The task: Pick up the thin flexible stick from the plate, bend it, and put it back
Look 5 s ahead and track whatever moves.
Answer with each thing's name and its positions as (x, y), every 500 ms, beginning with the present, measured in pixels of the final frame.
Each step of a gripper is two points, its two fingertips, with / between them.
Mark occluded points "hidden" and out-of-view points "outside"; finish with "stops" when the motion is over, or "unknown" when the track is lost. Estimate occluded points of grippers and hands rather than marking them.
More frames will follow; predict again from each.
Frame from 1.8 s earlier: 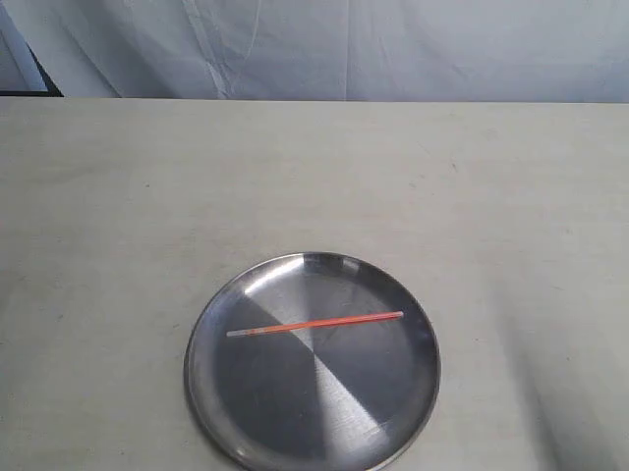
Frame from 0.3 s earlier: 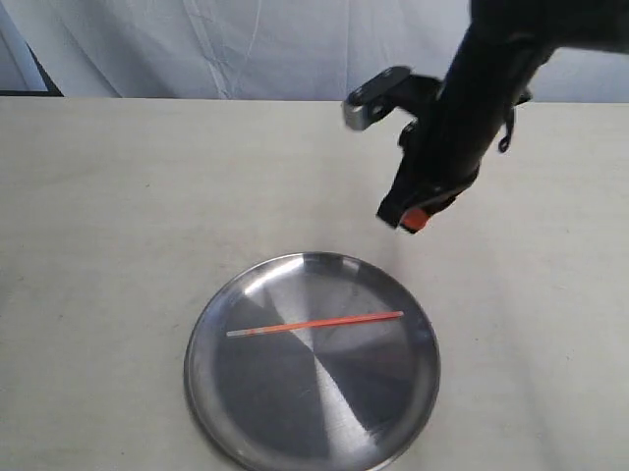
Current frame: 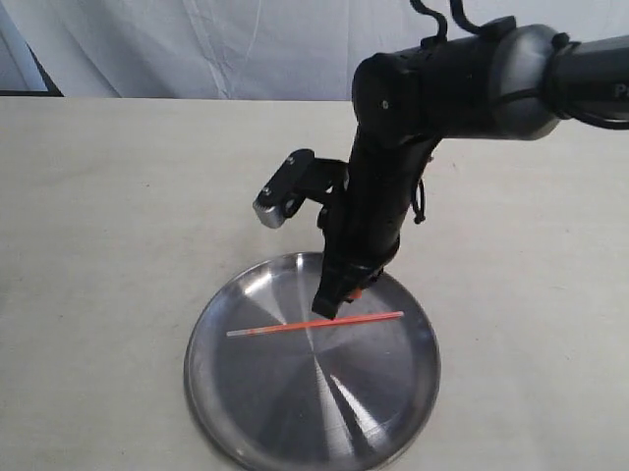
thin orange flexible stick: (316, 324) (316, 324) (316, 324) (335, 304) (325, 287) (314, 296) (252, 298) (192, 267) (139, 254) (162, 217) (276, 201)
robot's left gripper: outside outside outside outside outside outside outside (31, 235)/(32, 233) (74, 237)/(53, 228) (182, 167)/(180, 166) (370, 177)/(371, 179)
robot's right gripper: (342, 295)/(345, 288) (347, 342)/(366, 301) (351, 338)/(367, 309) (360, 331)/(362, 328) (357, 303)/(359, 300) (348, 325)/(351, 322) (289, 368)/(291, 364) (224, 354)/(227, 351) (155, 358)/(159, 354) (153, 303)/(157, 299) (228, 300)/(231, 297)

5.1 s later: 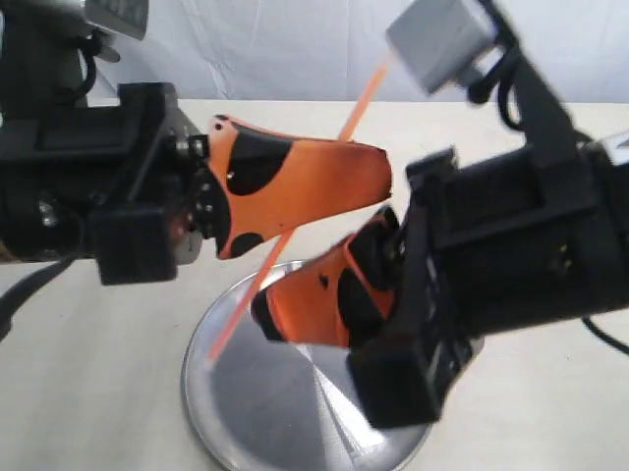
thin orange flexible stick: (303, 204) (291, 99) (331, 114) (349, 112) (355, 110) (360, 94) (362, 105) (357, 145) (356, 166) (360, 169) (364, 172)
robot's left gripper: (383, 174)/(384, 175) (382, 73)/(384, 73) (417, 53)/(419, 52) (434, 32)/(436, 31) (430, 62)/(433, 62) (433, 59)/(435, 59) (420, 92)/(423, 92) (412, 81)/(438, 82) (422, 94)/(426, 94) (437, 100)/(440, 100) (425, 119)/(428, 120)
robot's right gripper: (256, 308)/(257, 307) (309, 291)/(347, 257) (305, 214)/(369, 205) (290, 205)/(355, 200) (362, 198)/(420, 186) (309, 211)/(322, 208) (306, 229)/(311, 226) (308, 254)/(313, 251) (317, 292)/(321, 287) (333, 299)/(337, 295) (336, 275)/(340, 272)

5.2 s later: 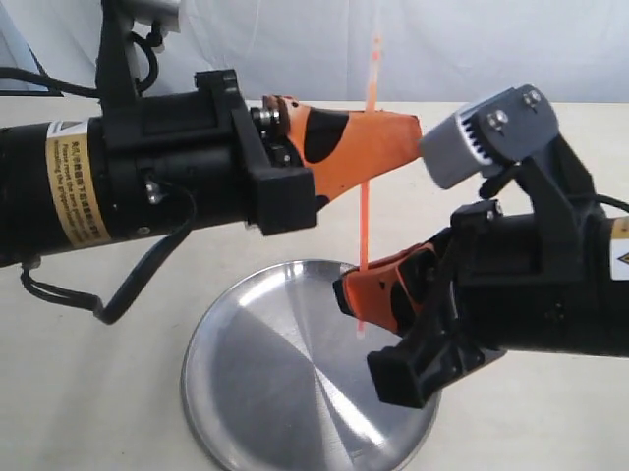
thin orange flexible stick: (366, 174) (378, 166) (391, 159) (396, 144) (398, 169) (399, 195) (402, 203) (406, 194) (408, 214) (407, 167) (379, 177)
robot's left gripper: (412, 137)/(421, 140) (420, 150)/(425, 152) (420, 148)/(425, 150) (430, 117)/(434, 118) (428, 124)/(432, 125) (406, 83)/(441, 69) (426, 88)/(430, 90) (429, 19)/(433, 18) (409, 98)/(414, 99) (411, 80)/(444, 72) (423, 140)/(426, 142)
robot's right gripper: (341, 290)/(346, 286) (344, 276)/(349, 274) (345, 284)/(350, 280) (344, 255)/(354, 247) (318, 225)/(332, 218) (330, 270)/(332, 269) (337, 322)/(338, 319) (338, 294)/(339, 292) (356, 319)/(358, 316) (349, 256)/(351, 254) (323, 285)/(325, 283)

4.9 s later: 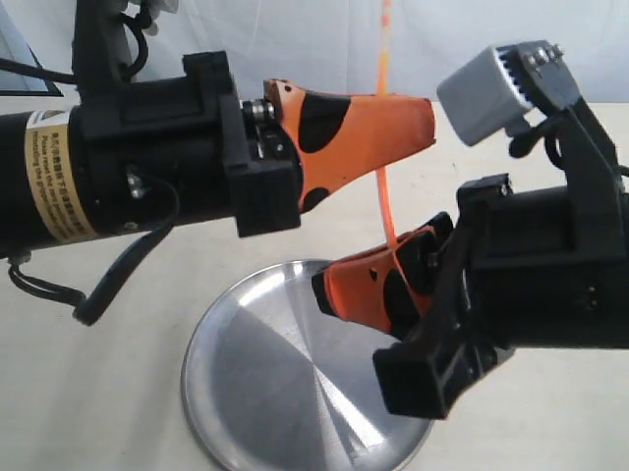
thin orange flexible stick: (382, 177) (367, 180) (352, 183) (354, 286) (344, 327) (331, 367) (312, 390) stops
robot's left gripper: (430, 131)/(433, 132) (430, 121)/(433, 122) (361, 117)/(372, 121) outside/(245, 4) outside outside outside (26, 234)/(27, 234) outside outside outside
robot's right gripper: (320, 279)/(322, 277) (330, 279)/(333, 277) (334, 282)/(336, 280) (350, 352)/(352, 351) (353, 393)/(354, 391) (344, 384)/(345, 382) (327, 392)/(354, 367) (361, 222)/(362, 222) (396, 180)/(397, 179) (439, 184)/(440, 183) (433, 183)/(434, 183)

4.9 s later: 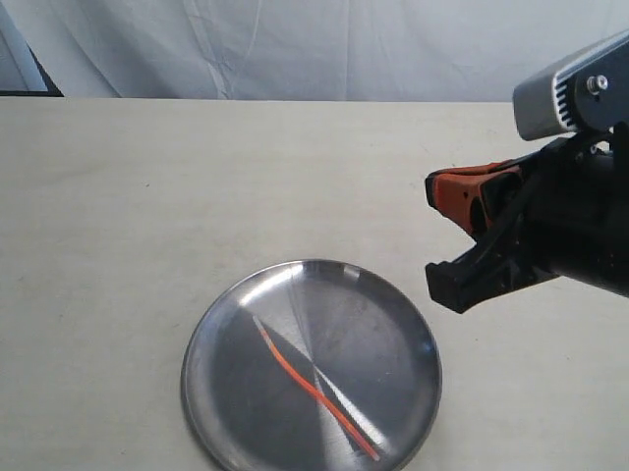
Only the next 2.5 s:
robot's right gripper: (433, 183)/(434, 183) (476, 172)/(476, 172) outside outside stops

